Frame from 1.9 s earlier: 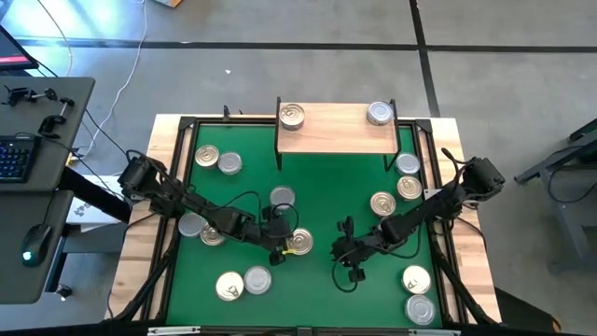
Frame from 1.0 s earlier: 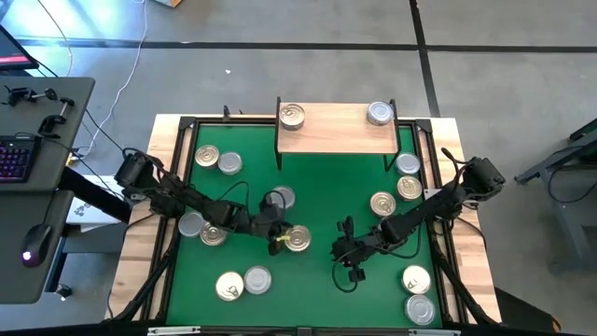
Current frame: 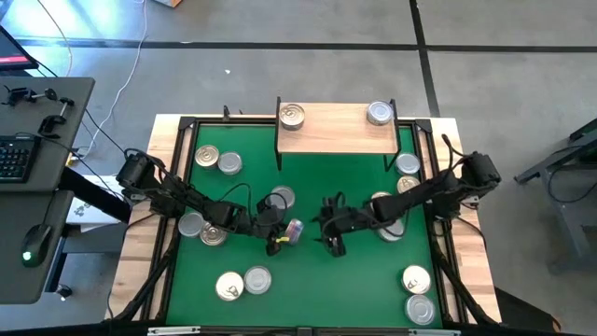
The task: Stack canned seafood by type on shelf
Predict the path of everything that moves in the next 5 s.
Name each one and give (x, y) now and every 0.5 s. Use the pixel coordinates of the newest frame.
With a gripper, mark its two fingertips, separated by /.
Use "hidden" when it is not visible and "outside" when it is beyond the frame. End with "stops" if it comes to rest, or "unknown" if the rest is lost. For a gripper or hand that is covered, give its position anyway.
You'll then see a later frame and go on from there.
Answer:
gold-lidded can: (293, 231) (294, 235) (295, 235) (298, 237) (304, 237) (313, 170) (318, 135) (320, 130) (320, 130) (322, 128) (323, 124)
robot's right gripper: (312, 240)/(309, 223) (307, 242)/(301, 222) (298, 246)/(292, 226) (298, 247)/(292, 230) (304, 241)/(300, 230) (315, 169)/(315, 158) (313, 140)/(314, 130) (312, 148)/(314, 131) (315, 152)/(317, 134) (319, 142)/(319, 138) (320, 128)/(320, 128)

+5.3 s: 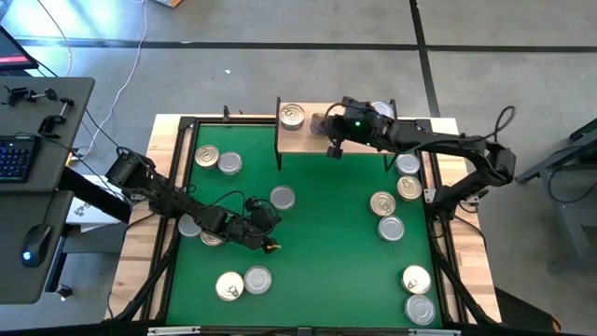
gold-lidded can: (322, 124) (321, 122) (320, 120) (318, 118) (318, 118) stops
robot's left gripper: (282, 219)/(282, 219) (282, 219)/(282, 219) (282, 219)/(282, 219) (283, 220)/(283, 220) (283, 220)/(283, 220) (284, 216)/(284, 216) (286, 204)/(286, 204) (291, 160)/(291, 160) (291, 133)/(291, 133) (290, 124)/(290, 124) (289, 123)/(289, 123)
robot's right gripper: (322, 122)/(322, 122) (325, 130)/(325, 129) (323, 124)/(323, 124) (319, 116)/(320, 116) (313, 129)/(313, 128) (322, 132)/(322, 131) (320, 128)/(320, 128) (316, 143)/(316, 143) (328, 197)/(328, 196) (332, 218)/(332, 218) (332, 220)/(332, 220)

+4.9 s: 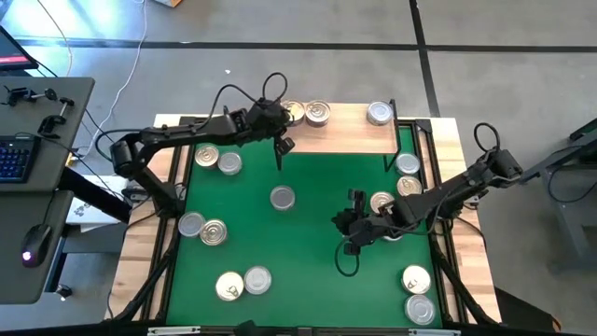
silver can: (391, 229) (391, 229) (391, 229) hidden hidden (353, 242) (336, 243) (332, 241) (328, 238) stops
robot's left gripper: (289, 122)/(289, 122) (285, 143)/(285, 143) (289, 193)/(289, 193) (284, 217)/(284, 217) (286, 218)/(286, 218) (292, 219)/(292, 219) (299, 216)/(299, 216) (319, 234)/(319, 234) (323, 226)/(323, 226) (312, 216)/(312, 216) (325, 226)/(325, 226)
robot's right gripper: (332, 220)/(332, 220) (325, 225)/(325, 224) (329, 232)/(329, 231) (350, 235)/(350, 232) (386, 236)/(389, 229) (342, 254)/(342, 245) (349, 251)/(350, 244) (347, 239)/(348, 231) (346, 249)/(348, 241) stops

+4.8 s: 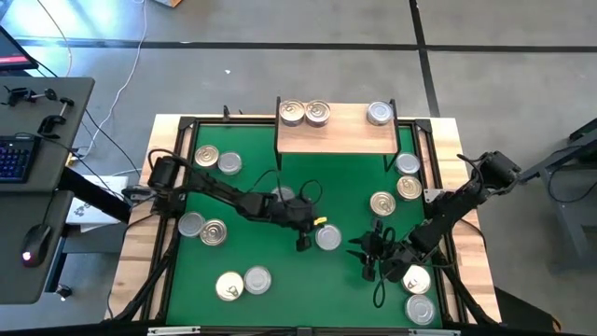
silver can: (328, 237) (328, 236) (327, 235) (327, 233) (326, 232) (325, 230) (325, 230) (325, 230) (338, 195) (360, 138) (355, 131)
robot's left gripper: (324, 225)/(324, 225) (324, 225)/(324, 225) (323, 224)/(323, 224) (322, 222)/(322, 222) (322, 221)/(322, 221) (320, 222)/(320, 222) (321, 222)/(321, 222) (317, 215)/(317, 215) (310, 211)/(310, 211) stops
robot's right gripper: (347, 251)/(348, 243) (346, 252)/(348, 243) (343, 264)/(343, 255) (340, 256)/(338, 239) (338, 253)/(334, 239) (329, 239)/(328, 226) (317, 240)/(316, 226) (319, 234)/(319, 227) (348, 195)/(349, 187) (360, 141)/(361, 134) (359, 143)/(361, 127)

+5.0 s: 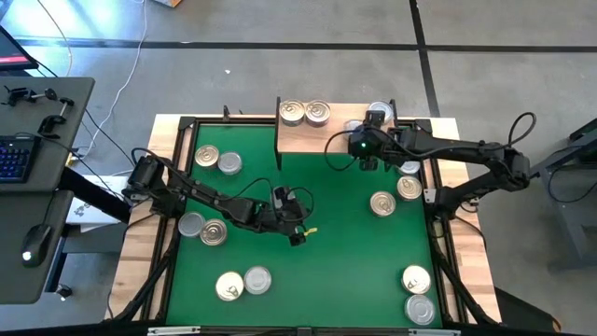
silver can: (355, 131) (354, 128) (354, 128) (353, 122) (352, 117) (353, 114) stops
robot's left gripper: (310, 209)/(310, 209) (310, 209)/(310, 209) (310, 209)/(310, 209) (310, 209)/(310, 209) (310, 209)/(310, 209) (310, 209)/(310, 209) (310, 209)/(310, 209) (310, 209)/(310, 209) (294, 213)/(294, 213) (276, 201)/(276, 201) (260, 213)/(260, 213)
robot's right gripper: (359, 143)/(361, 127) (357, 149)/(360, 136) (355, 125)/(356, 125) (353, 112)/(353, 112) (348, 113)/(348, 113) (348, 126)/(348, 126) (359, 120)/(359, 120) (354, 123)/(354, 123) (334, 196)/(334, 196) (341, 229)/(341, 229) (339, 231)/(339, 231)

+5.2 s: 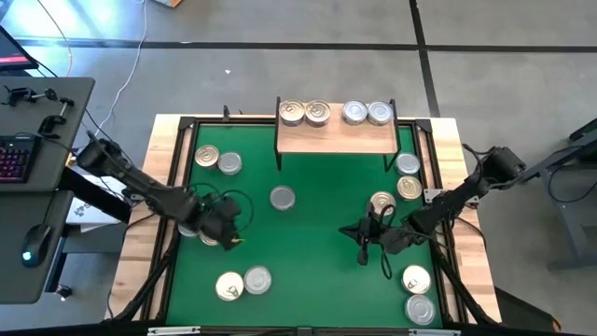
gold-lidded can: (214, 232) (219, 230) (269, 242) (271, 243) (264, 233) (272, 229) (277, 227) (279, 229) (284, 218) (295, 160) (297, 132)
robot's left gripper: (236, 221)/(236, 221) (224, 227)/(224, 227) (264, 234)/(264, 234) (263, 232)/(263, 232) (260, 231)/(260, 231) (265, 226)/(265, 226) (280, 219)/(280, 219) (281, 221)/(281, 221) (261, 216)/(261, 216) stops
robot's right gripper: (338, 230)/(338, 230) (337, 231)/(337, 231) (336, 231)/(336, 231) (331, 231)/(331, 231) (295, 248)/(295, 245) (287, 234)/(280, 218) (286, 231)/(278, 215) (288, 235)/(280, 222) (289, 235)/(284, 225) (299, 161)/(300, 150) (297, 139)/(298, 129)

